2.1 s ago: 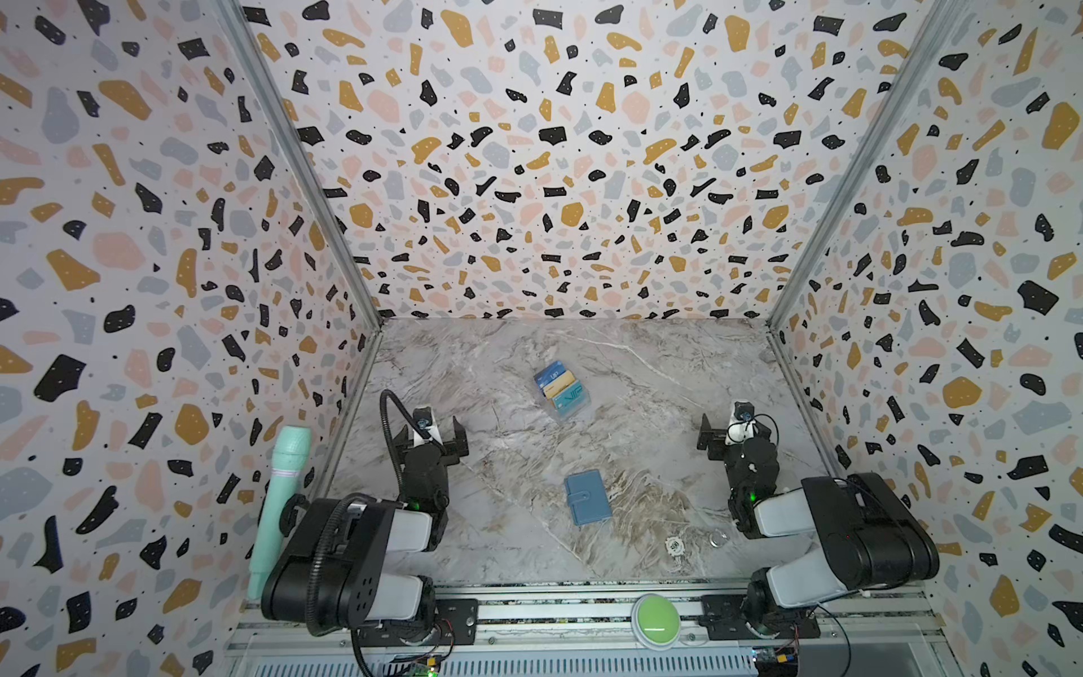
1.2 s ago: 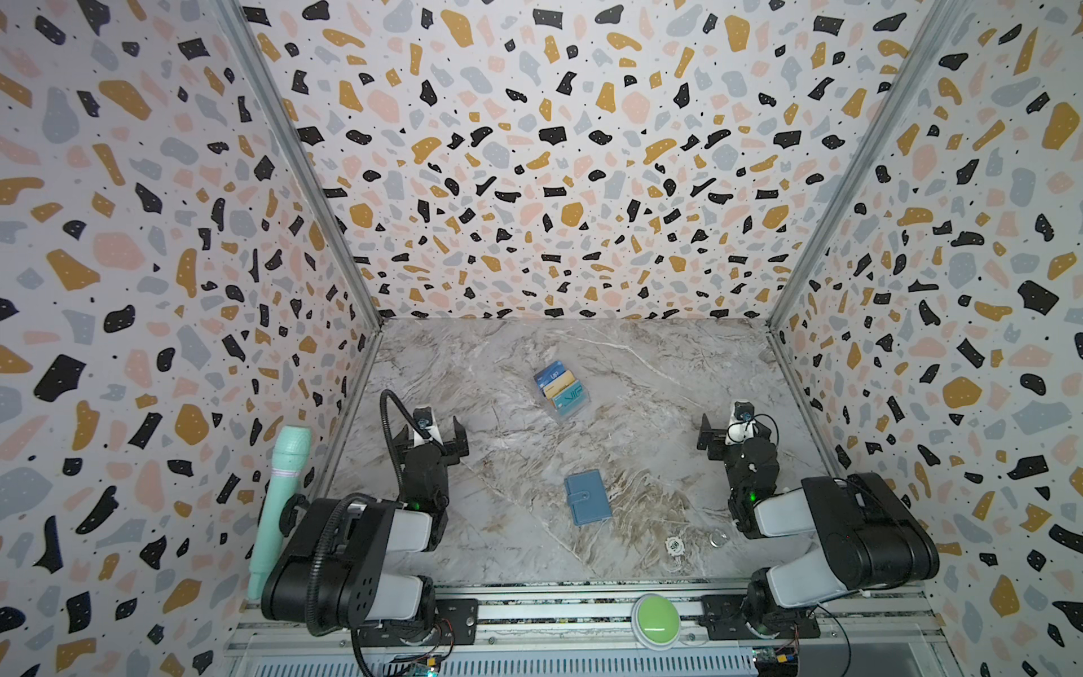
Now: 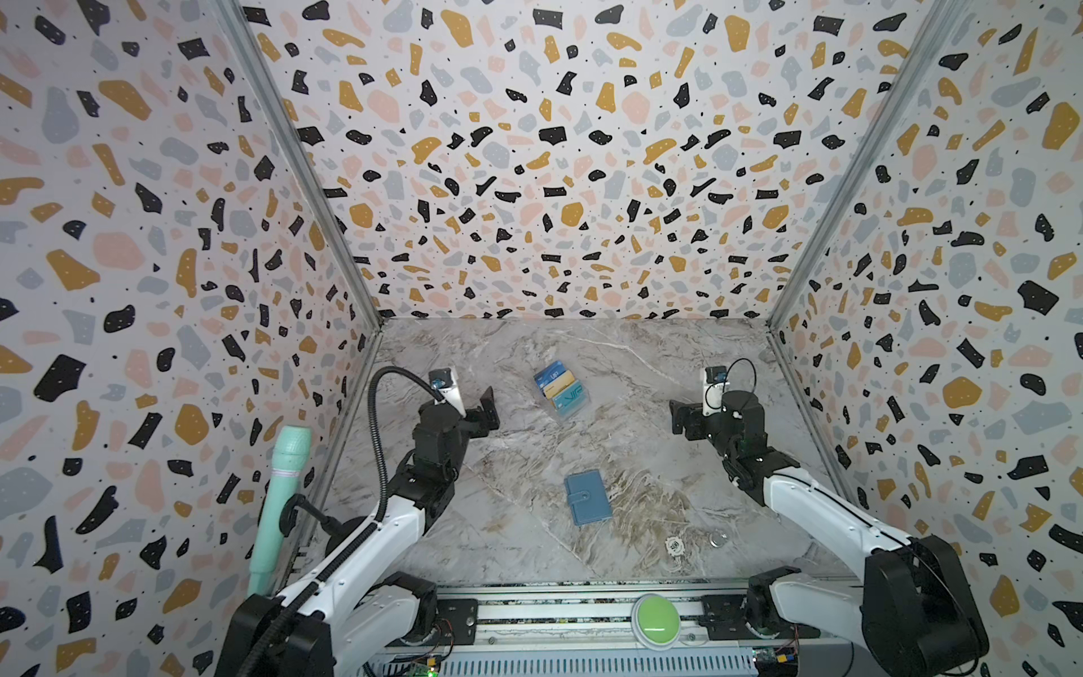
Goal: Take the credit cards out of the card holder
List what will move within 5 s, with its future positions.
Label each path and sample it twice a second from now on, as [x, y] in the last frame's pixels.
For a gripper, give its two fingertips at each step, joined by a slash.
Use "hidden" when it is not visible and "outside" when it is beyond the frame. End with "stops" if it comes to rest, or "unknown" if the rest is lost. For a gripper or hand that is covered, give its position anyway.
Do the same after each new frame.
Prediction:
blue card holder wallet: [587, 496] [587, 496] [587, 496] [587, 496] [584, 498] [577, 499] [575, 499] [578, 487] [586, 461] [591, 449] [595, 449]
robot's left gripper: [447, 394]/[488, 389] [524, 456]/[559, 466] [535, 501]/[561, 509] [552, 506]/[569, 513] [556, 508]/[570, 514] [558, 506]/[571, 511] [558, 504]/[570, 508] [557, 495]/[570, 499] [573, 457]/[585, 460] [572, 451]/[585, 453] [582, 441]/[594, 443]
robot's right gripper: [677, 400]/[715, 398] [619, 467]/[644, 459] [601, 490]/[621, 485] [592, 494]/[608, 491] [586, 493]/[599, 492] [580, 492]/[588, 493] [575, 499]/[581, 500] [582, 490]/[584, 490] [592, 457]/[594, 456] stops

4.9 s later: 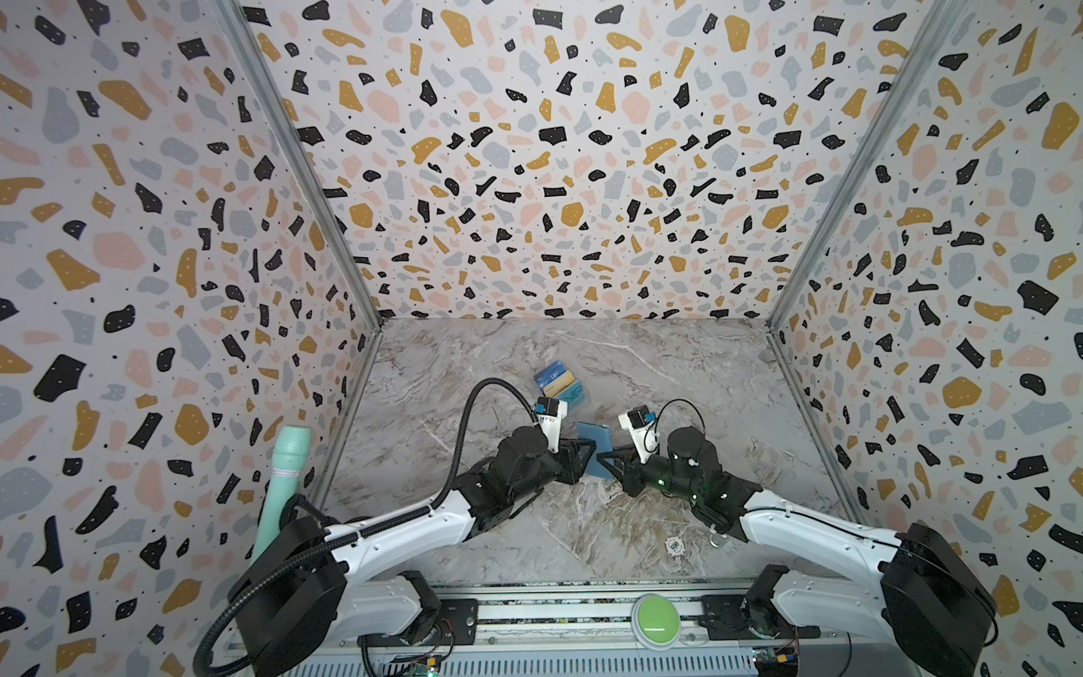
blue card holder wallet: [594, 449] [600, 449] [605, 449] [607, 448] [612, 444] [619, 441] [620, 446] [624, 443] [623, 441] [623, 437] [616, 443]
robot's left gripper: [581, 442]/[593, 444] [590, 441]/[603, 443] [592, 445]/[605, 448] [595, 446]/[602, 447] [598, 449]/[600, 450] [582, 452]/[587, 453] [579, 458]/[593, 464] [588, 461]/[602, 472] [587, 457]/[605, 470] [578, 444]/[600, 458] [581, 439]/[602, 448]
robot's right gripper: [597, 455]/[600, 453] [605, 455]/[607, 453] [607, 454]/[610, 451] [608, 454]/[611, 452] [613, 450]/[617, 448] [626, 446]/[628, 444] [628, 452]/[629, 450] [630, 451]/[630, 449] [628, 449]/[629, 447] [628, 444]/[629, 442] [621, 451]/[622, 448]

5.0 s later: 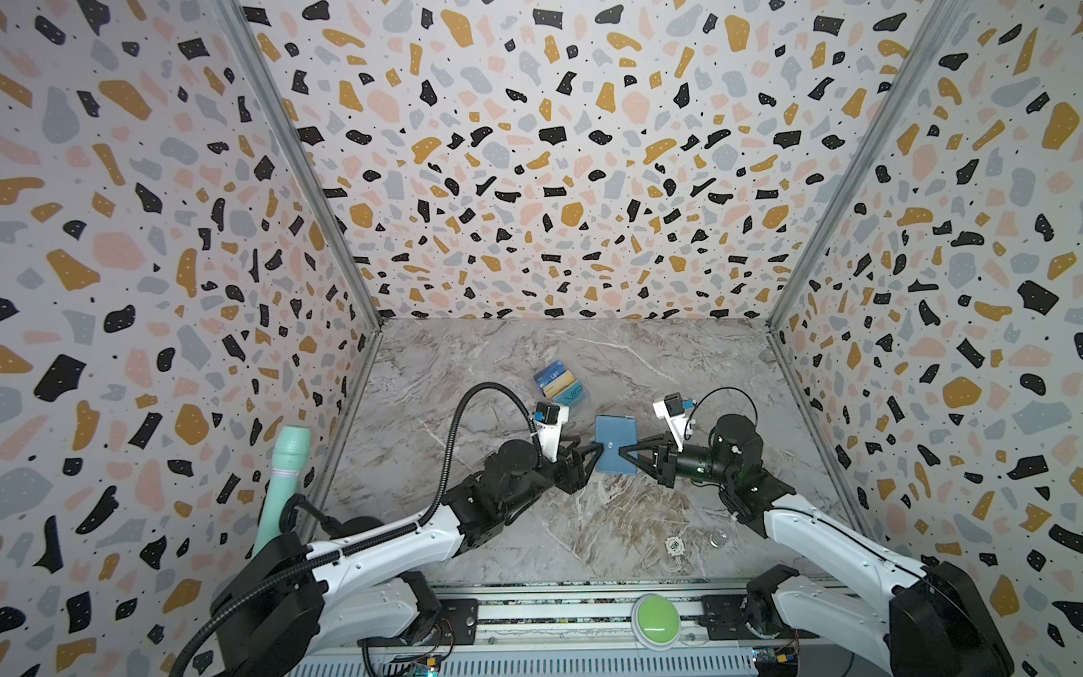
blue card holder wallet: [616, 443] [618, 443] [619, 451] [619, 459] [618, 459] [602, 453] [584, 447] [577, 446] [572, 441] [572, 437] [583, 440]
robot's left gripper: [581, 439]/[602, 448] [585, 443]/[594, 447] [580, 442]/[590, 447] [592, 447]/[599, 453] [600, 456]/[601, 457] [587, 449]/[588, 450] [570, 448]/[571, 448] stops
robot's right gripper: [621, 451]/[622, 448] [623, 449]/[624, 447] [626, 459]/[626, 456] [626, 466]/[625, 464] [625, 466]/[624, 463] [618, 449]/[625, 437] [582, 450]/[607, 430] [567, 468]/[590, 449] [567, 459]/[583, 447] [582, 449]/[597, 440] [602, 441]/[611, 436]

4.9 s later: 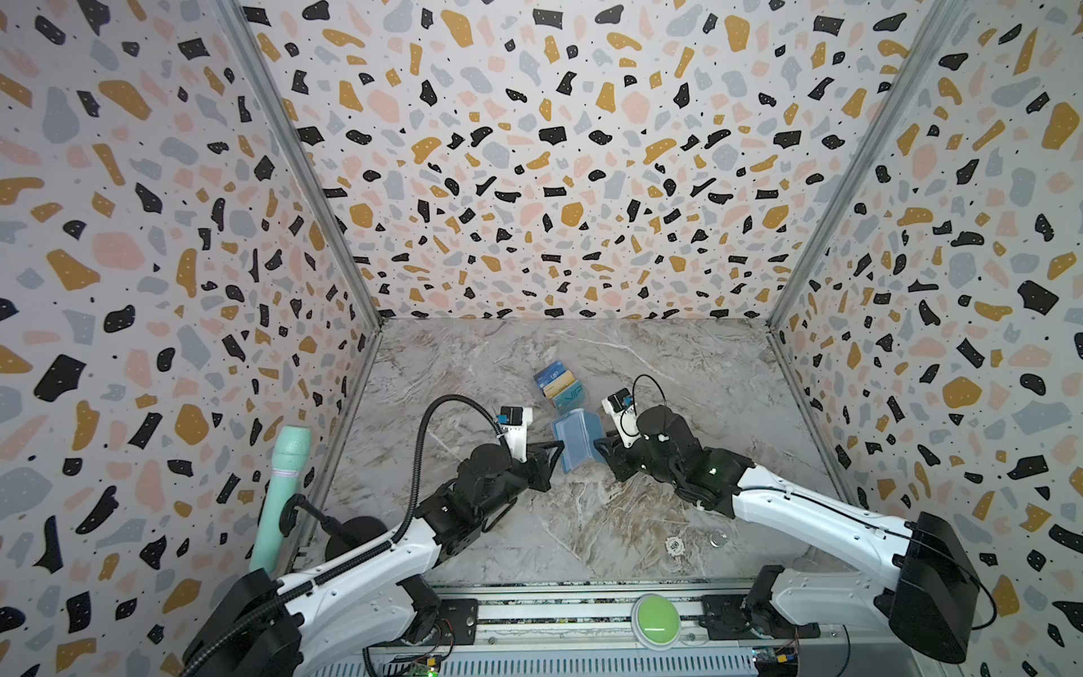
blue card holder wallet: [580, 438] [596, 449] [596, 469] [596, 481] stops
robot's left gripper: [561, 444]/[562, 444] [567, 452]/[568, 453] [567, 482]/[568, 482] [567, 480]/[568, 480] [565, 483]/[566, 483] [563, 488]/[565, 488] [554, 487]/[559, 487] [549, 472]/[557, 473] [553, 478]/[558, 479] stops
robot's right gripper: [596, 440]/[608, 434] [614, 448]/[619, 445] [618, 469]/[621, 467] [620, 473]/[624, 472] [628, 474]/[634, 472] [617, 473]/[624, 471] [621, 477]/[627, 474] [606, 463]/[613, 460] [581, 474]/[598, 465] [573, 498]/[593, 484] [571, 496]/[592, 481]

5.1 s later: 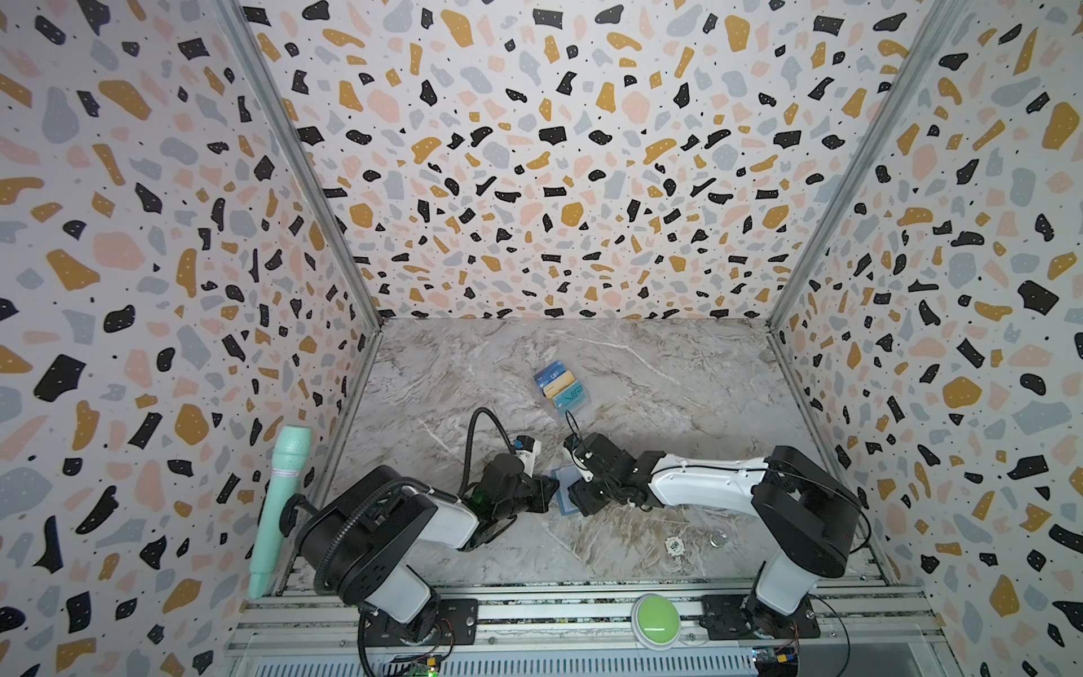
robot's right gripper: [570, 495]/[591, 481] [576, 487]/[593, 476] [593, 479]/[607, 471] [592, 480]/[614, 466] [571, 505]/[594, 485] [571, 498]/[591, 481] [566, 502]/[588, 482] [572, 495]/[591, 479] [585, 487]/[604, 472] [604, 480]/[621, 468] [607, 468]/[627, 457]

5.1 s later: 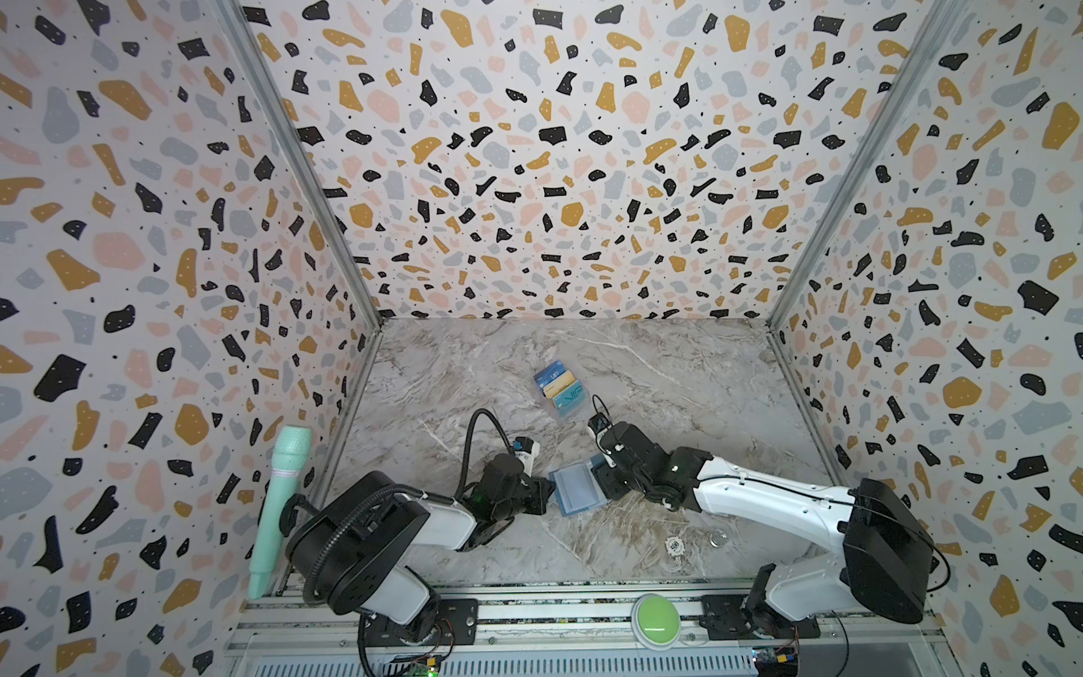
robot's right gripper: [594, 470]/[617, 456] [569, 506]/[590, 487] [569, 505]/[588, 487] [571, 501]/[588, 486] [579, 494]/[594, 482] [592, 481]/[605, 473] [619, 464]/[632, 458] [609, 444]/[629, 437] [611, 458]/[622, 455] [620, 477]/[624, 476] [616, 468]/[628, 465]

